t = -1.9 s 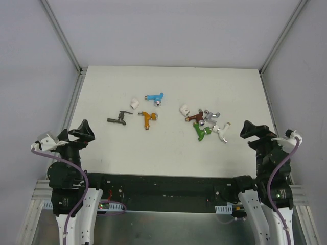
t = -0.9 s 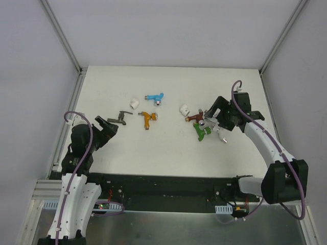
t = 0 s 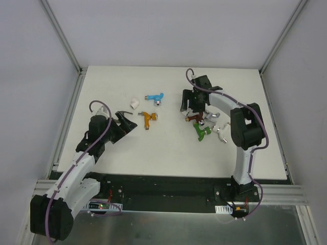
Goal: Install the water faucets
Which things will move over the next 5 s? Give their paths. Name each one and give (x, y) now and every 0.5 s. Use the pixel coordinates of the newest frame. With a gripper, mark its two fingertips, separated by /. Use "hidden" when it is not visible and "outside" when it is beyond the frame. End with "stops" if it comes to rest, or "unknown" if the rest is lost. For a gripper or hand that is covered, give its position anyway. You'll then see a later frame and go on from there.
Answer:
white plastic elbow fitting: (184, 110) (184, 110) (166, 132) (163, 136) stops
green faucet: (201, 131) (201, 131) (201, 131) (201, 131) (201, 131) (200, 130) (189, 126) (180, 122) (177, 126) (175, 127) (175, 124)
robot's left gripper: (124, 133)/(136, 124) (133, 134)/(146, 127) (130, 131)/(143, 124) (128, 135)/(141, 129) (129, 139)/(143, 132) (131, 139)/(144, 133) (136, 136)/(150, 131) (148, 126)/(160, 121) (164, 123)/(173, 119) (172, 120)/(174, 119) (167, 119)/(169, 119)
robot's right gripper: (182, 110)/(193, 111) (180, 113)/(185, 113) (164, 135)/(169, 132) (163, 140)/(176, 133) (197, 135)/(212, 138) (198, 133)/(206, 136) (198, 134)/(202, 135) (179, 128)/(183, 127) (175, 133)/(179, 131) (174, 133)/(182, 129) (171, 128)/(183, 125)

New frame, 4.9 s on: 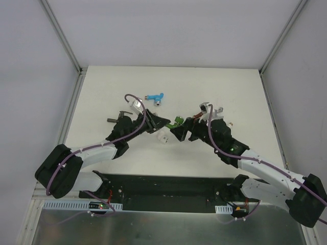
green faucet: (175, 124) (176, 122) (177, 119) (176, 119) (177, 120) (177, 121) (175, 124) (183, 126) (188, 127) (190, 128) (192, 128)
robot's left gripper: (168, 120)/(169, 120) (167, 116)/(168, 116) (168, 116)/(169, 115) (167, 114)/(168, 114) (167, 115)/(167, 114) (167, 116)/(167, 115) (165, 117)/(166, 117) (144, 123)/(157, 120) (124, 132)/(139, 126) (146, 131)/(164, 128) (155, 134)/(169, 133)
robot's right gripper: (171, 129)/(184, 126) (173, 121)/(180, 121) (170, 120)/(172, 120) (170, 119)/(171, 119) (170, 121)/(170, 120) (170, 122)/(170, 122) (170, 125)/(171, 124) (180, 128)/(182, 127) (186, 130)/(189, 129) (188, 131)/(192, 129) (189, 131)/(193, 130)

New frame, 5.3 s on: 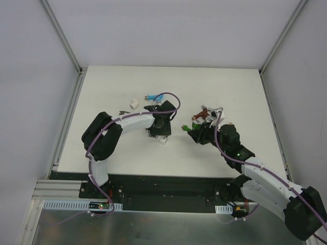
white plastic elbow fitting: (162, 138) (159, 131) (152, 124) (142, 119) (141, 121) (141, 122) (141, 121) (141, 120) (143, 119) (144, 117) (149, 117)
green faucet: (192, 128) (189, 131) (179, 128) (166, 127) (158, 128) (154, 127) (154, 126) (154, 125) (156, 122) (158, 120) (163, 116)
robot's left gripper: (156, 136)/(167, 135) (153, 132)/(161, 131) (150, 111)/(158, 109) (134, 116)/(142, 113) (137, 119)/(144, 115) (138, 119)/(145, 116) (137, 118)/(144, 115) (137, 118)/(144, 115) (140, 116)/(146, 113) (142, 114)/(148, 110) (143, 115)/(148, 111)
robot's right gripper: (189, 131)/(192, 130) (186, 134)/(190, 133) (180, 131)/(183, 129) (164, 130)/(167, 125) (159, 129)/(160, 123) (156, 130)/(157, 124) (155, 128)/(156, 122) (154, 127)/(155, 121) (153, 124)/(156, 118) (153, 120)/(157, 115) (157, 116)/(162, 114)

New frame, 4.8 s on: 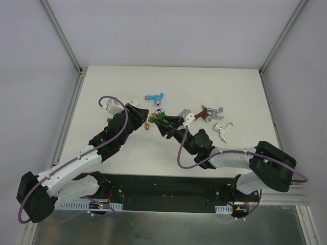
white plastic elbow fitting: (146, 117) (146, 131) (140, 153) (138, 161) (138, 161) (137, 161) (134, 161) (133, 161) (133, 162) (134, 161) (135, 156)
green faucet: (159, 118) (168, 119) (175, 124) (180, 130) (183, 136) (184, 136) (186, 134) (186, 134) (186, 135) (186, 135) (182, 135)
robot's left gripper: (143, 114)/(148, 110) (154, 114)/(155, 114) (139, 122)/(150, 116) (130, 147)/(146, 143) (132, 154)/(149, 157) (131, 157)/(146, 163) (132, 154)/(140, 155) (122, 147)/(138, 143) (127, 158)/(142, 155) (129, 161)/(139, 159) (131, 154)/(140, 152)
robot's right gripper: (155, 118)/(159, 115) (163, 117)/(168, 116) (171, 121)/(176, 120) (177, 129)/(182, 127) (180, 136)/(184, 134) (181, 136)/(185, 134) (183, 135)/(187, 133) (182, 135)/(186, 133) (182, 135)/(186, 133) (182, 135)/(186, 133) (178, 137)/(182, 134)

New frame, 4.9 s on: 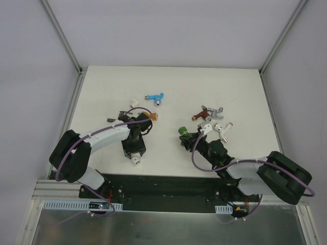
white plastic elbow fitting: (136, 159) (132, 136) (139, 124) (142, 124) (138, 135) (141, 144) (143, 147) stops
green faucet: (184, 135) (167, 133) (155, 124) (159, 121) (174, 127) (181, 133) (183, 133) (185, 128) (184, 126) (180, 126) (173, 130)
robot's left gripper: (131, 157)/(140, 154) (129, 135)/(136, 129) (137, 124)/(142, 117) (143, 122)/(145, 114) (133, 133)/(139, 127) (138, 146)/(146, 143) (141, 131)/(158, 134) (170, 126)/(181, 137) (183, 128)/(187, 136) (174, 129)/(177, 134) (169, 133)/(171, 138)
robot's right gripper: (180, 136)/(184, 134) (161, 135)/(163, 130) (149, 126)/(150, 121) (149, 123)/(150, 117) (171, 126)/(175, 124) (178, 135)/(182, 134) (180, 132)/(184, 132) (180, 126)/(183, 127) (180, 126)/(183, 126) (180, 129)/(187, 129) (176, 134)/(182, 133)

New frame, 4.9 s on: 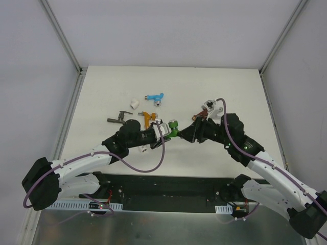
white plastic elbow fitting: (143, 147) (143, 147) (143, 147) (143, 147) (143, 147) (144, 147) (149, 146) (150, 144) (149, 144) (149, 144) (148, 140)
green faucet: (173, 130) (176, 130) (177, 128) (180, 130) (183, 131) (182, 133) (183, 135) (184, 135) (184, 135) stops
robot's left gripper: (169, 132)/(171, 137) (173, 131)/(175, 137) (175, 130)/(176, 135) (157, 118)/(168, 131) (126, 133)/(144, 135) (128, 145)/(144, 146) (145, 152)/(160, 150) (144, 139)/(157, 137) (139, 139)/(152, 138) (142, 139)/(153, 138) (146, 141)/(149, 140)
robot's right gripper: (177, 134)/(183, 132) (173, 134)/(177, 133) (173, 134)/(175, 133) (177, 135)/(180, 133) (181, 136)/(184, 133) (180, 139)/(183, 135) (181, 140)/(184, 137) (182, 141)/(186, 137) (182, 141)/(185, 138) (182, 142)/(185, 138) (181, 139)/(184, 135)

